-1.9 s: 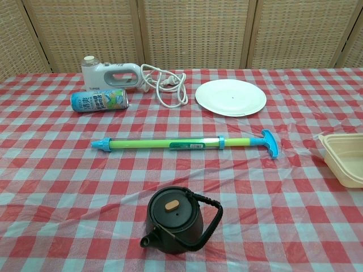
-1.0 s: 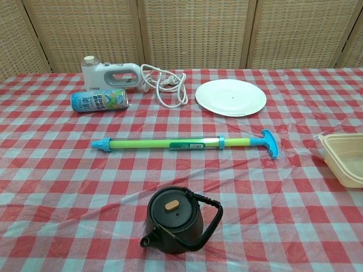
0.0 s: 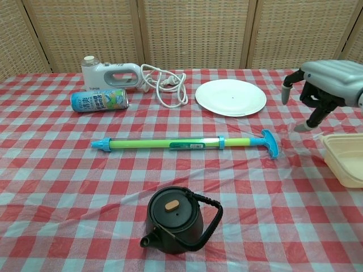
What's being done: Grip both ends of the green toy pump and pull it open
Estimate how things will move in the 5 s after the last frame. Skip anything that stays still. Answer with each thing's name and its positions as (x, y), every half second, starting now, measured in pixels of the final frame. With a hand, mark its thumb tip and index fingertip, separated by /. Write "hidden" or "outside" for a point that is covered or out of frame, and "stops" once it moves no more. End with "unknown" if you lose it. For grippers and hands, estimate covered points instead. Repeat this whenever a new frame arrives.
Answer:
green and blue toy pump: (185, 143) (185, 143) (185, 143) (185, 143) (185, 144) (183, 138) (178, 120) (169, 103) (157, 90) (158, 85) (161, 83)
left robot hand: outside outside outside outside outside outside outside outside (10, 80)/(26, 49) (39, 81)/(52, 59) (57, 84)/(69, 64)
right robot hand: (296, 130)/(284, 103) (277, 133)/(268, 108) (256, 144)/(251, 125) (249, 146)/(245, 131) (248, 149)/(246, 136) (249, 145)/(248, 133) (248, 129)/(248, 117) (241, 111)/(241, 99) (229, 99)/(230, 87) (231, 95)/(231, 83) (233, 95)/(234, 82)

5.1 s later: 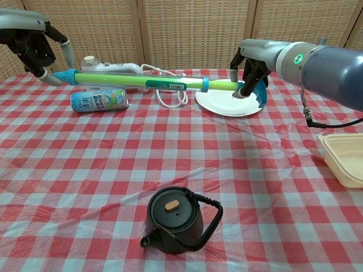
green and blue toy pump: (161, 83) (164, 85) (165, 85) (164, 89) (162, 95) (157, 99) (155, 101) (158, 101) (163, 113) (168, 142) (170, 144)
left robot hand: (60, 84)/(71, 65) (75, 86)/(85, 72) (78, 88)/(87, 74) (72, 94)/(79, 81) (53, 105)/(61, 92) (27, 116)/(36, 102) (10, 120)/(19, 107) (7, 120)/(16, 107) (6, 125)/(19, 106) (0, 129)/(25, 93) (0, 116)/(23, 80)
right robot hand: (234, 95)/(234, 82) (237, 97)/(237, 85) (238, 98)/(239, 85) (243, 99)/(244, 87) (256, 100)/(257, 89) (272, 101)/(273, 89) (285, 102)/(286, 90) (294, 103)/(295, 91) (300, 111)/(297, 96) (312, 126)/(299, 96) (315, 125)/(299, 86)

